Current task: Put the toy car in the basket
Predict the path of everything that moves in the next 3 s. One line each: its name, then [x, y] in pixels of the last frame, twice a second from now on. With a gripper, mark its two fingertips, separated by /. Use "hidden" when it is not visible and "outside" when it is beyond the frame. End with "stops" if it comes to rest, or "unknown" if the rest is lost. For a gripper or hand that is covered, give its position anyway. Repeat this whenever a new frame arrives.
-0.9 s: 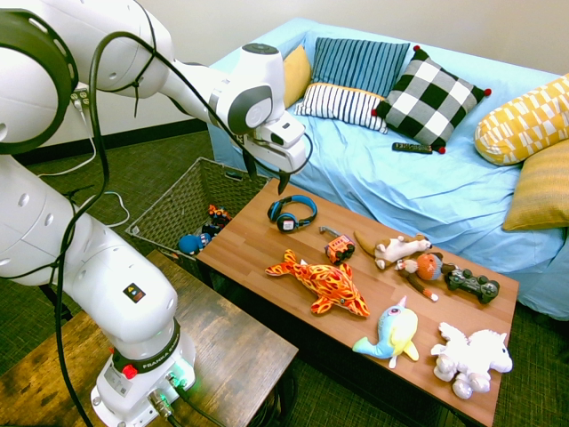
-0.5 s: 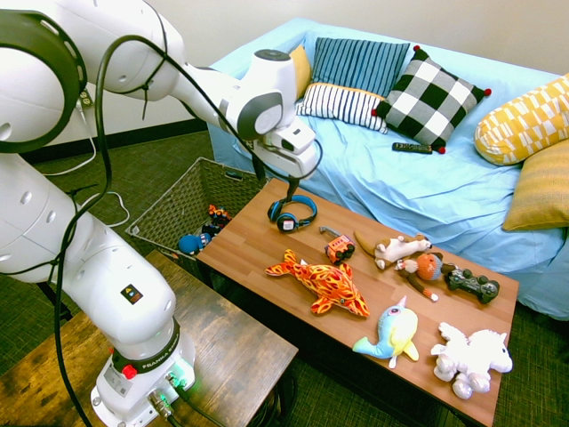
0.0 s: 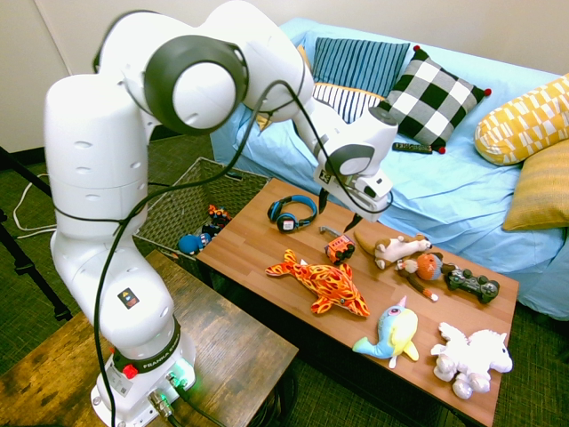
orange toy truck: [339, 247] [339, 247] [338, 246] [338, 246] [338, 220] [241, 161] [182, 159]
gripper: [345, 228]/[323, 211] [349, 249]/[330, 233] [352, 252]/[333, 236] [349, 252]/[336, 240] [350, 230]/[337, 219] [267, 164]/[251, 158] [195, 157]/[181, 154]

